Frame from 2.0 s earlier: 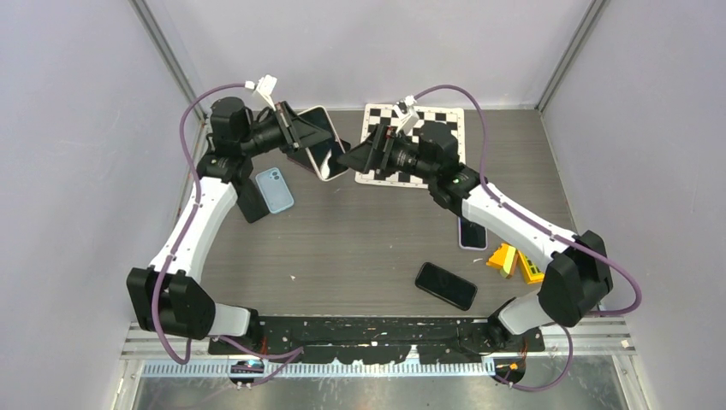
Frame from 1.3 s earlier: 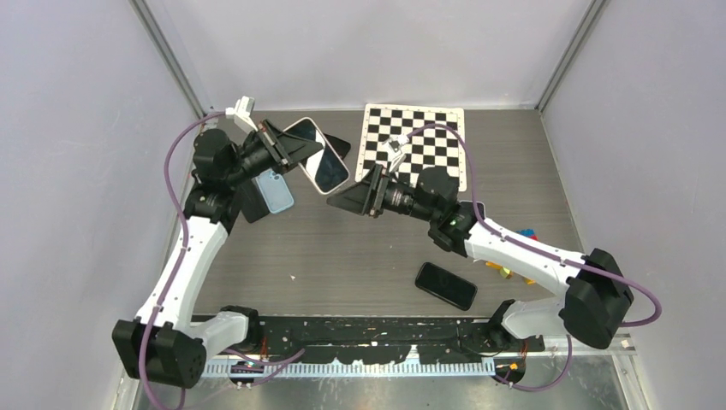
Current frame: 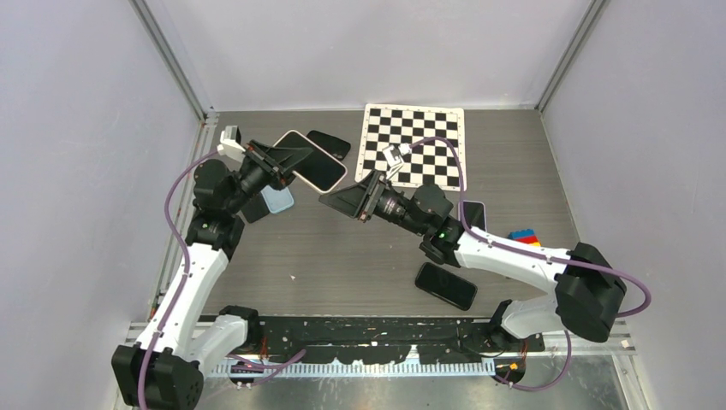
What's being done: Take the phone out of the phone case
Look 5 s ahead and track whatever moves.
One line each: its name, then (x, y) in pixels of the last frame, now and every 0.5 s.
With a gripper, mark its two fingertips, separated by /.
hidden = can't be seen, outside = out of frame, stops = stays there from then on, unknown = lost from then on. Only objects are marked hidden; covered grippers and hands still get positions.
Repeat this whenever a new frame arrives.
robot's right gripper: (321, 196)/(325, 197) (319, 188)/(321, 188) (318, 195)/(319, 194) (321, 203)/(324, 199) (331, 220)/(341, 208) (340, 200)/(347, 194) (327, 202)/(329, 201) (324, 200)/(326, 199) (323, 199)/(324, 199) (320, 195)/(324, 192) (340, 210)/(354, 200)

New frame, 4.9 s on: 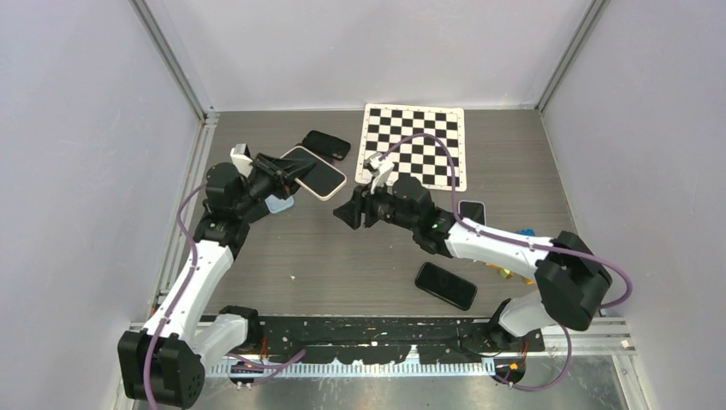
robot's left gripper: (314, 164)/(313, 161) (326, 170)/(326, 167) (326, 171)/(326, 169) (326, 170)/(326, 168) (321, 161)/(321, 159) (317, 152)/(316, 150) (317, 148)/(315, 146) (314, 168)/(313, 165) (309, 170)/(308, 167) stops
robot's right gripper: (336, 209)/(347, 202) (358, 190)/(362, 187) (353, 191)/(353, 191) (351, 195)/(350, 195) (344, 188)/(345, 188) (342, 183)/(342, 183) (346, 215)/(354, 213) (325, 220)/(331, 213) (316, 205)/(318, 205) (320, 200)/(323, 202) (326, 193)/(326, 193)

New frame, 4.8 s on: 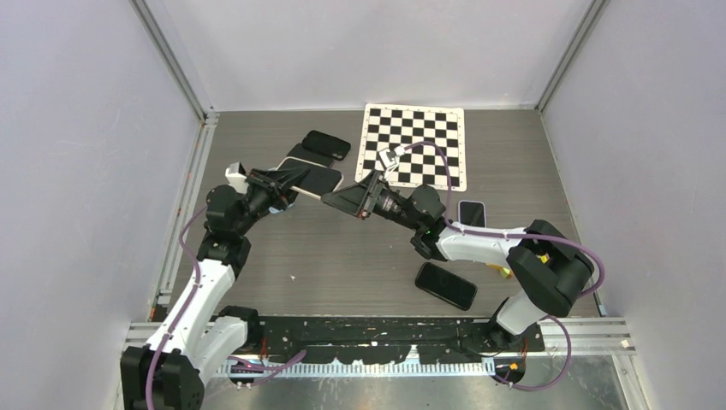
black-screen phone: (309, 178) (311, 183) (310, 186) (309, 186) (306, 182) (303, 178) (302, 176) (306, 179) (317, 188) (322, 199) (316, 205)
beige phone case: (309, 178) (311, 183) (310, 186) (309, 186) (306, 182) (303, 178) (302, 176) (306, 179) (317, 188) (322, 199) (316, 205)
robot's left gripper: (308, 171)/(307, 168) (309, 175)/(308, 172) (308, 178)/(307, 174) (307, 182)/(306, 178) (305, 182)/(304, 178) (301, 170)/(299, 167) (302, 167)/(301, 165) (309, 171)/(308, 169) (311, 200)/(313, 183) (311, 225)/(311, 204) (313, 217)/(309, 196)
robot's right gripper: (324, 195)/(325, 196) (325, 194)/(326, 195) (325, 199)/(326, 198) (324, 201)/(326, 197) (325, 204)/(330, 197) (319, 191)/(324, 193) (321, 190)/(323, 194) (323, 177)/(323, 179) (327, 184)/(328, 186) (337, 196)/(339, 197) (325, 203)/(327, 204)

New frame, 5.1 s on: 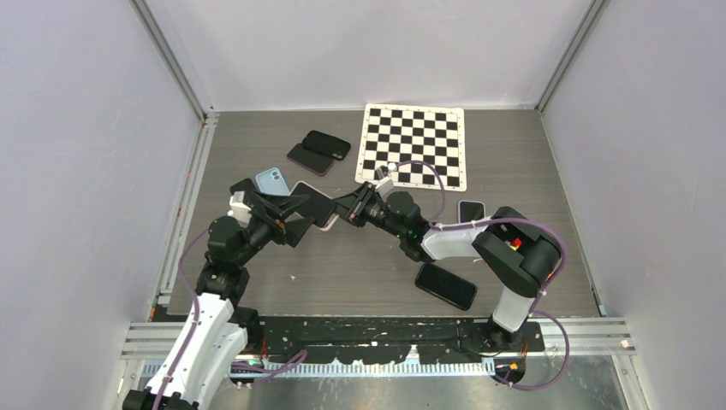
black-screen phone: (315, 205) (313, 197) (310, 193) (307, 191) (307, 188) (309, 186) (310, 188) (308, 187) (307, 185) (305, 189) (299, 193)
beige phone case: (315, 205) (313, 197) (310, 193) (307, 191) (307, 188) (309, 186) (310, 188) (308, 187) (307, 185) (305, 189) (299, 193)
robot's right gripper: (325, 201)/(327, 203) (326, 194)/(327, 196) (322, 191)/(323, 193) (321, 191)/(323, 193) (320, 188)/(321, 190) (322, 186)/(323, 188) (322, 188)/(323, 190) (321, 187)/(322, 189) (321, 186)/(321, 187) (319, 189)/(320, 191) (311, 193)/(312, 194)

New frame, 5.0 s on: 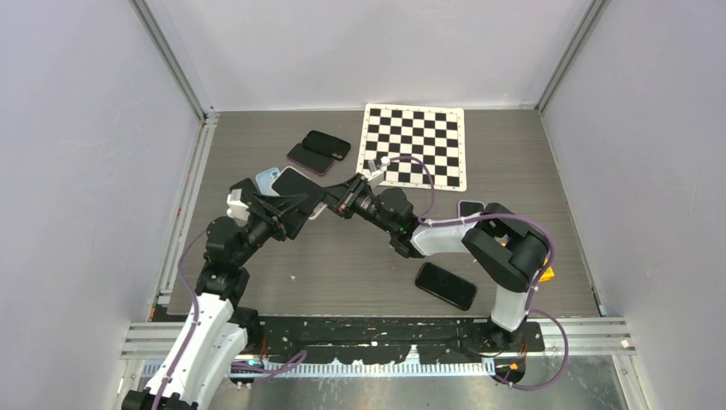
black-screen phone: (299, 193) (298, 195) (300, 209) (298, 236) (264, 255) (265, 259) (262, 261) (251, 272) stops
beige phone case: (299, 193) (298, 195) (312, 198) (341, 197) (313, 225) (297, 229) (283, 235) (270, 253) stops
robot's left gripper: (311, 208)/(307, 195) (310, 209)/(308, 202) (317, 219)/(317, 217) (309, 252)/(310, 250) (275, 268)/(277, 267) (255, 277)/(270, 264) (242, 257)/(262, 236) (243, 255)/(266, 233) (245, 244)/(270, 224) (266, 236)/(290, 224) (275, 240)/(297, 227)
robot's right gripper: (311, 192)/(312, 194) (309, 199)/(310, 200) (328, 203)/(329, 204) (352, 197)/(354, 199) (323, 224)/(326, 225) (309, 234)/(311, 235) (294, 241)/(296, 241) (277, 256)/(291, 257) (312, 255)/(339, 246) (435, 232)/(467, 242) (462, 261)/(488, 285)

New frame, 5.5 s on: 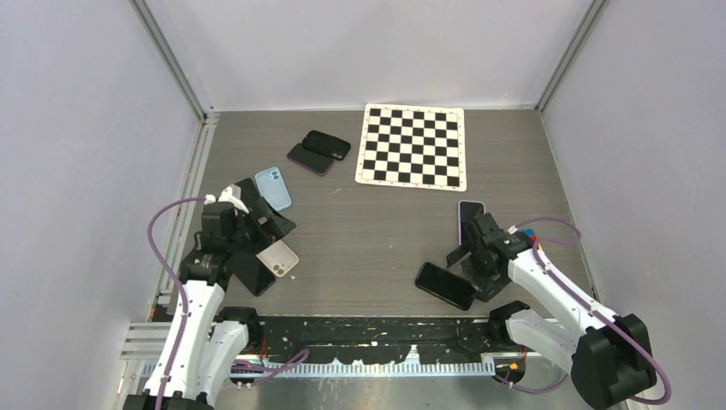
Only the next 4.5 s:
black phone in black case: (446, 285) (446, 285) (446, 285) (446, 285) (446, 286) (445, 287) (445, 286) (417, 266) (396, 251) (396, 251)
robot's left gripper: (271, 238)/(293, 223) (293, 247)/(311, 233) (372, 249)/(389, 269) (434, 243)/(429, 276) (444, 263)/(430, 292) (438, 271)/(423, 299) (435, 268)/(426, 290) (400, 245)/(394, 267) (378, 227)/(374, 256) (353, 182)/(374, 208)
robot's right gripper: (450, 267)/(473, 294) (448, 253)/(474, 276) (449, 231)/(480, 247) (484, 207)/(512, 231) (480, 207)/(506, 231) (478, 207)/(503, 231) (477, 207)/(502, 231) (465, 211)/(486, 232) (431, 228)/(455, 243) (424, 235)/(426, 236)

